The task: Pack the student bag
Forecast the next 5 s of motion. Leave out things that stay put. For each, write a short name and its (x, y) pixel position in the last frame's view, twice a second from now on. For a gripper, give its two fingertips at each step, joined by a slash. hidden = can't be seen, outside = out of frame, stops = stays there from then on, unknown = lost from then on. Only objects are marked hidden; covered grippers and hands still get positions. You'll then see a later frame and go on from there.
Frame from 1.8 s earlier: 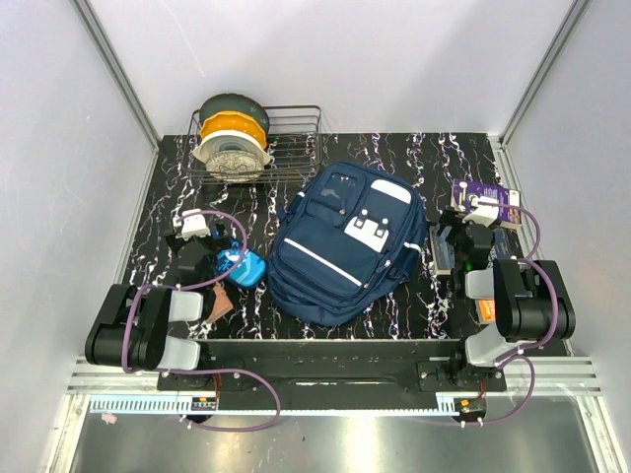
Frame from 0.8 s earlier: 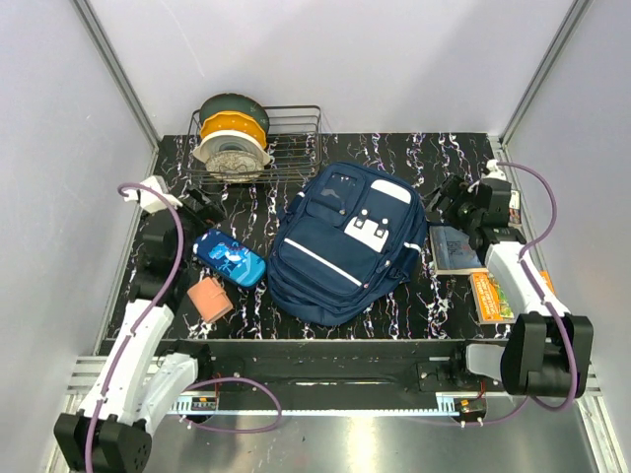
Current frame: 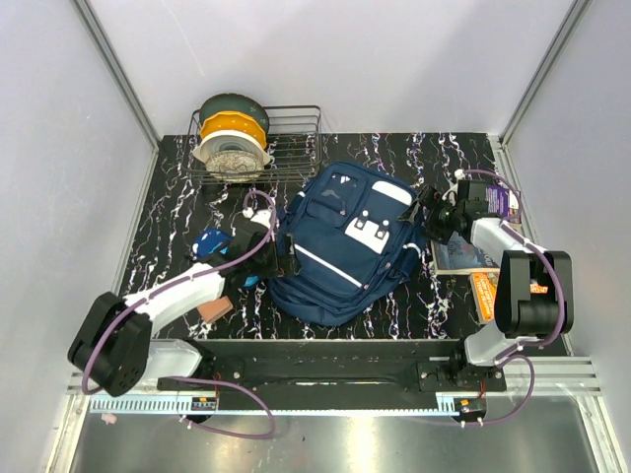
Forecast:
navy blue backpack: (348, 243) (354, 231) (359, 219) (371, 207) (392, 196) (392, 199) (392, 199) (393, 198) (394, 199) (392, 200) (381, 204)
left gripper: (292, 237)/(297, 272) (297, 225)/(302, 257) (301, 213)/(306, 241) (321, 217)/(324, 242) (366, 250)/(366, 272) (388, 251)/(384, 272) (399, 252)/(395, 274) (404, 252)/(400, 273) (404, 251)/(397, 267) (399, 249)/(393, 260) (383, 256)/(378, 265)
right gripper: (402, 218)/(424, 189) (404, 213)/(420, 193) (407, 208)/(417, 197) (414, 204)/(419, 198) (429, 202)/(434, 195) (431, 206)/(435, 200) (431, 206)/(435, 200) (431, 205)/(435, 199) (433, 205)/(437, 199) (429, 205)/(433, 199) (421, 196)/(431, 180)

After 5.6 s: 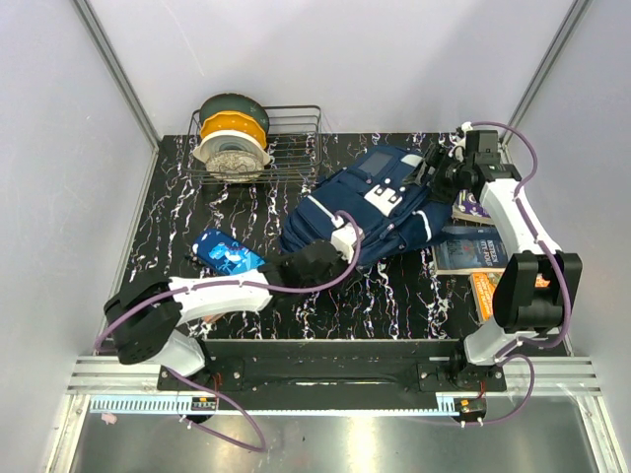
navy blue backpack: (367, 208) (372, 212) (375, 214) (377, 212) (382, 207) (383, 208) (384, 209) (385, 211) (378, 210) (377, 205) (379, 205)
left gripper: (361, 268)/(357, 275) (374, 269)/(370, 277) (381, 269)/(376, 277) (379, 269)/(374, 277) (365, 269)/(360, 276) (341, 269)/(337, 276) (354, 268)/(350, 275) (376, 266)/(371, 273) (375, 268)/(370, 275) (361, 263)/(356, 269) (335, 244)/(331, 251)
right gripper: (409, 181)/(431, 151) (410, 220)/(427, 218) (406, 244)/(419, 262) (401, 239)/(413, 256) (410, 226)/(416, 233) (419, 216)/(424, 221) (411, 227)/(419, 239) (399, 242)/(412, 263) (398, 250)/(405, 259) (406, 231)/(410, 236) (410, 216)/(414, 221)

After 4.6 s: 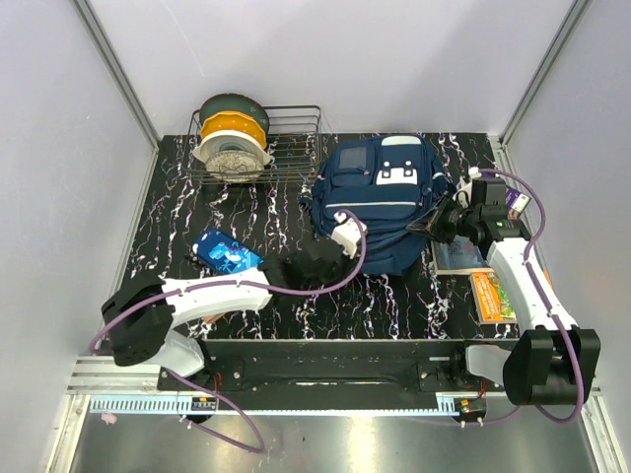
navy blue backpack: (378, 204) (379, 205) (380, 207) (380, 211) (377, 213) (373, 218) (373, 219) (369, 221) (365, 225) (361, 216) (353, 205)
wire dish rack with plates: (253, 144) (253, 144) (253, 144) (253, 144) (253, 144) (253, 144) (253, 144) (253, 144) (251, 146) (246, 145) (235, 144)
left gripper: (357, 261)/(352, 268) (329, 240)/(325, 247) (314, 227)/(312, 240) (309, 220)/(307, 242) (315, 222)/(312, 247) (349, 241)/(337, 266) (360, 241)/(351, 257) (358, 239)/(352, 249) (364, 247)/(359, 254) (363, 240)/(358, 248) (358, 231)/(353, 239)
right gripper: (408, 226)/(412, 231) (411, 214)/(414, 219) (413, 205)/(416, 210) (414, 199)/(417, 204) (397, 194)/(400, 198) (389, 197)/(392, 202) (386, 201)/(389, 206) (387, 214)/(391, 219) (388, 227)/(392, 232) (386, 226)/(390, 230) (382, 216)/(387, 220)

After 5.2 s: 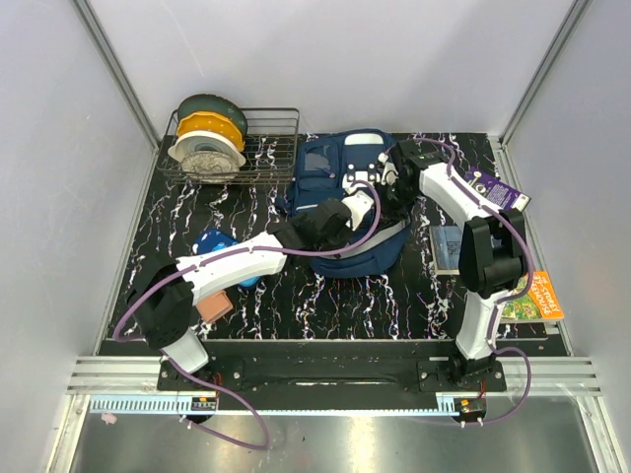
navy blue backpack: (349, 203) (343, 196) (344, 192) stops
orange Treehouse book: (517, 297) (517, 297) (517, 297) (517, 297) (517, 297) (516, 295) (514, 286) (509, 276) (496, 256) (464, 212) (403, 190)
dark blue book: (470, 249) (470, 249) (470, 249) (471, 249) (472, 249) (473, 248) (473, 244) (472, 240) (465, 237) stops
left gripper: (358, 231)/(353, 238) (363, 240)/(353, 255) (381, 233)/(367, 256) (406, 221)/(391, 245) (437, 225)/(418, 245) (436, 233)/(420, 252) (435, 233)/(419, 254) (432, 232)/(416, 254) (420, 221)/(407, 241) (399, 176)/(404, 196) (374, 168)/(378, 175)
right gripper: (381, 215)/(386, 219) (382, 219)/(392, 224) (417, 220)/(430, 233) (469, 230)/(480, 250) (503, 269)/(507, 286) (496, 281)/(500, 295) (494, 284)/(498, 295) (494, 281)/(497, 290) (496, 259)/(499, 268) (469, 225)/(473, 233) (417, 202)/(422, 208)

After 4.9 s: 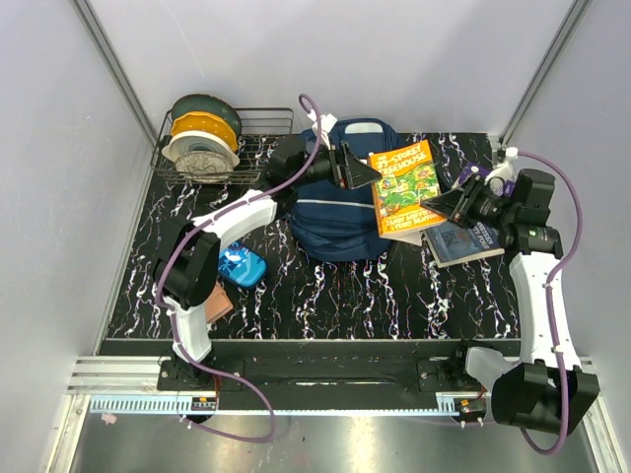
orange Treehouse book: (407, 189) (387, 191) (354, 189) (342, 187) (341, 189) (340, 191) (343, 194) (349, 195) (387, 181) (417, 179) (430, 204)
left gripper: (377, 170)/(381, 177) (364, 160)/(367, 165) (333, 157)/(336, 162) (319, 159)/(322, 163) (316, 163)/(319, 167) (313, 166)/(315, 170) (314, 172)/(311, 180) (315, 177)/(303, 194) (310, 191)/(291, 214) (317, 199)/(304, 226) (336, 207)/(328, 233)
right gripper: (421, 202)/(426, 208) (402, 201)/(407, 207) (395, 210)/(411, 227) (372, 222)/(388, 244) (362, 216)/(377, 241) (356, 207)/(370, 234) (358, 201)/(370, 226) (365, 200)/(373, 214) (400, 186)/(405, 194) (426, 184)/(431, 192) (437, 208)/(442, 216)

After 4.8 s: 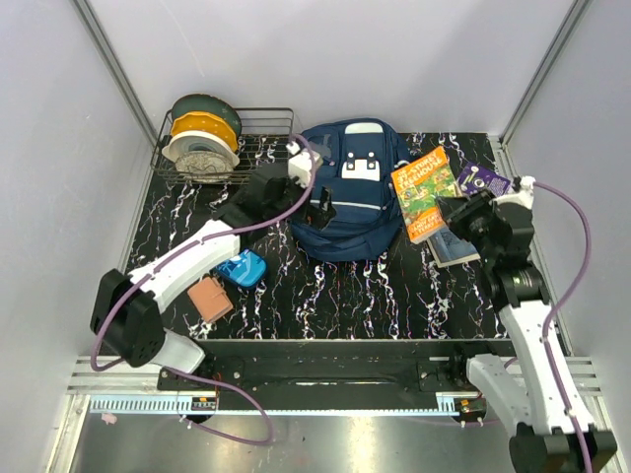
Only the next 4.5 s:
orange Treehouse book: (428, 194) (436, 223) (429, 228) (425, 231) (422, 232) (417, 233) (404, 235) (391, 236) (388, 234) (391, 242)
left gripper: (330, 196)/(326, 226) (349, 228)/(332, 249) (335, 231)/(320, 248) (330, 235)/(315, 250) (326, 234)/(316, 245) (326, 213)/(319, 221) (328, 201)/(322, 209) (331, 198)/(325, 207) (335, 198)/(327, 208) (337, 197)/(329, 208)
right gripper: (436, 199)/(441, 208) (441, 226)/(446, 234) (435, 229)/(440, 237) (432, 231)/(436, 239) (429, 232)/(434, 240) (427, 235)/(432, 243) (418, 238)/(423, 245) (406, 238)/(411, 244) (403, 235)/(408, 242) (405, 243)/(410, 250)

